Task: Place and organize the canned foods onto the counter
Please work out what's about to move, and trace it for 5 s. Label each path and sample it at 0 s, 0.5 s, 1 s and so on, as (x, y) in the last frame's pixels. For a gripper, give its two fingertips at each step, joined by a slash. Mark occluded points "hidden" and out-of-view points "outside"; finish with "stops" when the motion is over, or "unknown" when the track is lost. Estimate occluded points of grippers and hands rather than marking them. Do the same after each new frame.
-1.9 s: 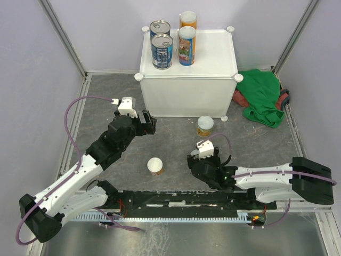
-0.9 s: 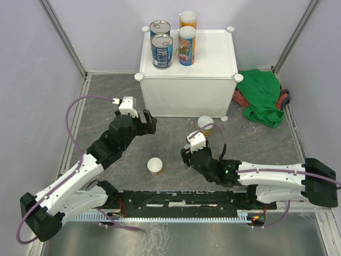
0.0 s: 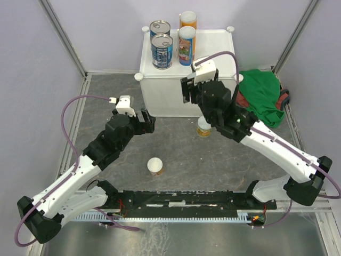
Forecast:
small pale green can: (194, 83) hidden hidden hidden hidden hidden (208, 38) stops
robot's left gripper: (136, 118)/(154, 118) (137, 117)/(155, 117) (139, 117)/(158, 117) (140, 116)/(158, 116) (140, 116)/(158, 116) (141, 116)/(159, 116) (141, 116)/(160, 116) (143, 117)/(161, 118) (141, 127)/(158, 127) (137, 135)/(154, 135) (135, 136)/(152, 135)
robot's right gripper: (184, 84)/(203, 79) (203, 56)/(221, 54) (204, 43)/(219, 42) (200, 38)/(215, 37) (201, 36)/(216, 35) (199, 35)/(216, 35) (199, 41)/(217, 39) (204, 40)/(223, 38) (197, 85)/(217, 80) (170, 164)/(184, 150) (155, 180)/(169, 165)

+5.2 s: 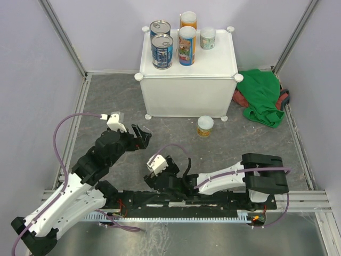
small orange can with white lid: (155, 166) (154, 166) (154, 167) (156, 167) (164, 160) (170, 144) (173, 123) (184, 94) (200, 67) (204, 55) (206, 52)
robot's right gripper: (150, 177)/(164, 164) (147, 171)/(162, 159) (147, 168)/(159, 160) (151, 172)/(162, 162) (157, 163)/(169, 153) (167, 147)/(181, 137) (165, 121)/(181, 112) (174, 94)/(191, 86) (194, 59)/(212, 56) (196, 55)/(211, 53) (201, 48)/(217, 47)

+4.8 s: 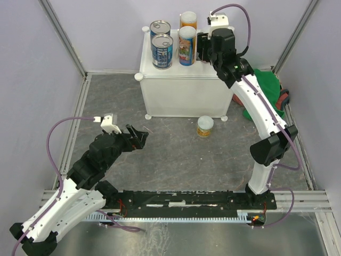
robot's left gripper: (131, 134)/(147, 132) (132, 134)/(148, 132) (133, 134)/(148, 132) (133, 134)/(149, 132) (133, 134)/(149, 133) (132, 135)/(147, 133) (132, 135)/(147, 134) (133, 134)/(148, 132) (147, 135)/(161, 133) (157, 140)/(172, 138) (157, 140)/(172, 139)
robot's right gripper: (200, 49)/(216, 47) (202, 51)/(218, 50) (203, 51)/(219, 50) (201, 51)/(220, 50) (202, 53)/(222, 52) (202, 54)/(222, 53) (197, 57)/(216, 56) (199, 65)/(218, 65) (211, 97)/(232, 95) (213, 133)/(232, 131) (208, 146)/(226, 144)

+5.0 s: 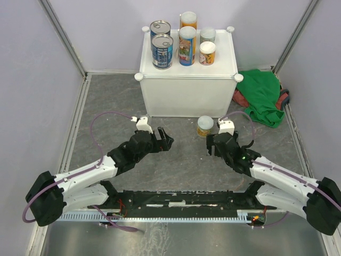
wide yellow fruit can with translucent lid: (205, 126) (205, 126) (205, 126) (205, 127) (209, 127) (216, 114) (223, 87) (228, 60) (228, 48) (228, 43) (228, 43)
robot's left gripper: (157, 140)/(172, 139) (157, 140)/(172, 139) (153, 140)/(168, 139) (149, 141)/(164, 140) (147, 142)/(162, 141) (145, 143)/(160, 142) (144, 141)/(159, 140) (143, 140)/(157, 139) (143, 141)/(158, 140) (143, 141)/(159, 140) (144, 139)/(160, 139)
robot's right gripper: (208, 146)/(226, 144) (201, 142)/(218, 140) (196, 130)/(213, 129) (197, 124)/(212, 124) (197, 130)/(212, 127) (206, 116)/(223, 113) (212, 83)/(233, 80) (221, 54)/(243, 53) (223, 43)/(243, 43) (222, 38)/(240, 38) (223, 38)/(241, 38)

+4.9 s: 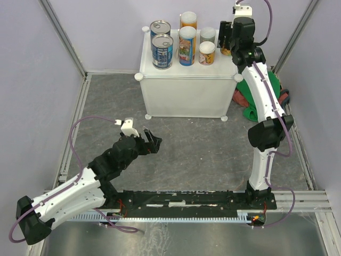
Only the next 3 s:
robot's left gripper: (144, 139)/(160, 139) (145, 138)/(161, 138) (145, 137)/(161, 137) (145, 137)/(161, 136) (145, 135)/(161, 134) (141, 138)/(156, 137) (139, 144)/(153, 143)
robot's right gripper: (223, 38)/(241, 38) (221, 38)/(238, 38) (219, 38)/(237, 38) (217, 34)/(237, 35) (222, 32)/(244, 33) (209, 91)/(230, 91) (214, 130)/(233, 132)

